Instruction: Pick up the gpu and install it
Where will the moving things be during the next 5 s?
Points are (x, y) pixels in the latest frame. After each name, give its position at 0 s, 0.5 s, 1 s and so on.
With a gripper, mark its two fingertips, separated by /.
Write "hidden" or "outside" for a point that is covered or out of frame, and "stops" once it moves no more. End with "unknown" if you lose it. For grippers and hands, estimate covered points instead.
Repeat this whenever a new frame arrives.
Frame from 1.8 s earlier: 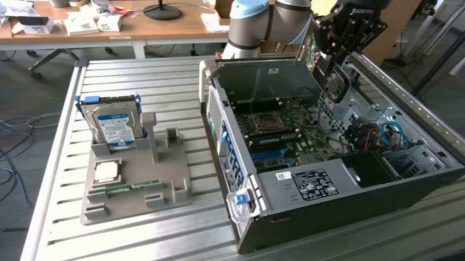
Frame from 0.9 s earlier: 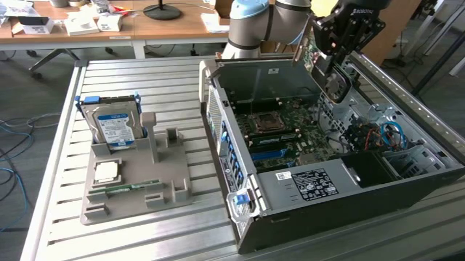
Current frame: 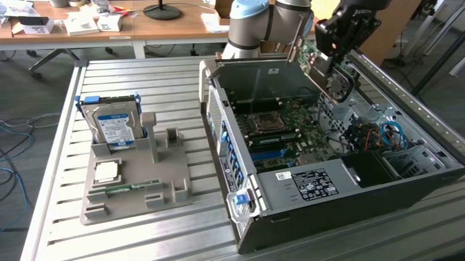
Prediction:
graphics card with black fan: (324, 70) (323, 70) (322, 70) (321, 70) (320, 70) (319, 70) (318, 71) (317, 71) stops

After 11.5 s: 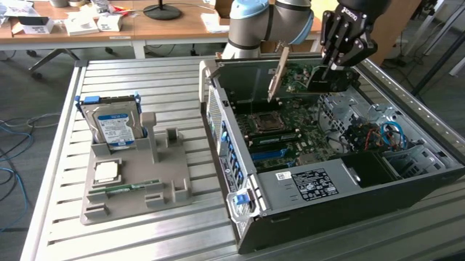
graphics card with black fan: (312, 77) (312, 79) (311, 80) (311, 82) (307, 85) (304, 88) (301, 91) (298, 95) (296, 97) stops
gripper: (324, 71)/(327, 76) (323, 73)/(327, 78) (323, 74)/(327, 79) (321, 76)/(326, 81) (318, 79)/(323, 85) (314, 83)/(319, 88) (311, 86)/(316, 91) (309, 88)/(314, 93) (306, 91)/(311, 96) stops

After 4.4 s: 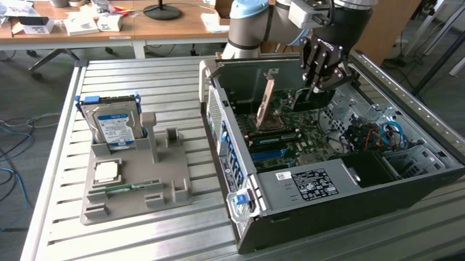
graphics card with black fan: (295, 99) (294, 100) (293, 102) (292, 105) (291, 106) (290, 107) (289, 109) (288, 111) (287, 114) (285, 116) (284, 118)
gripper: (306, 92)/(310, 98) (305, 93)/(310, 98) (304, 96)/(308, 102) (303, 100)/(307, 105) (302, 101)/(306, 106) (302, 102)/(306, 107) (301, 104)/(305, 109) (300, 107)/(303, 112) (299, 109)/(302, 114) (298, 111)/(302, 116) (297, 112)/(301, 117)

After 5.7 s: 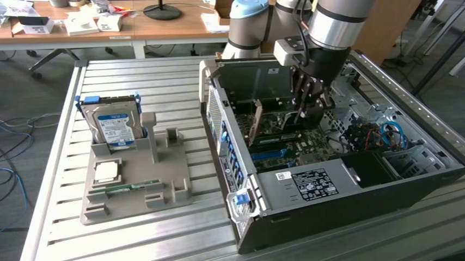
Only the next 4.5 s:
graphics card with black fan: (283, 120) (281, 122) (280, 125) (279, 127) (278, 129) (278, 129) (277, 131) (275, 132) stops
gripper: (295, 115)/(299, 121) (294, 118)/(297, 123) (293, 120)/(296, 126) (291, 123)/(294, 128) (289, 125)/(293, 130) (289, 126)/(292, 131) (288, 126)/(291, 132) (286, 128)/(289, 133) stops

